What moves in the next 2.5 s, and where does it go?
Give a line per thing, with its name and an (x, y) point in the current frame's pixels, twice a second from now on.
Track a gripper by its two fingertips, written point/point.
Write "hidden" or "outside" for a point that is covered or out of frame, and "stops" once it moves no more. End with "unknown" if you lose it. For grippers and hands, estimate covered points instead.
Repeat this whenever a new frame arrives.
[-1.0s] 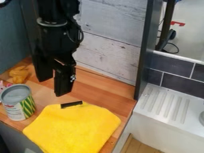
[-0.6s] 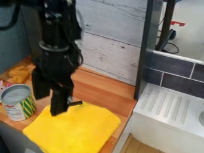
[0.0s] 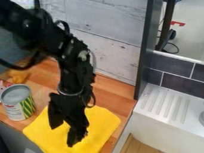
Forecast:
yellow cloth: (73, 129) (77, 124) (90, 102) (97, 92) (94, 94) (94, 94)
black robot gripper: (56, 127)/(73, 145) (65, 133)/(82, 146) (83, 106)/(99, 116) (91, 93)/(107, 101) (84, 87)/(101, 96) (78, 67)/(96, 78)

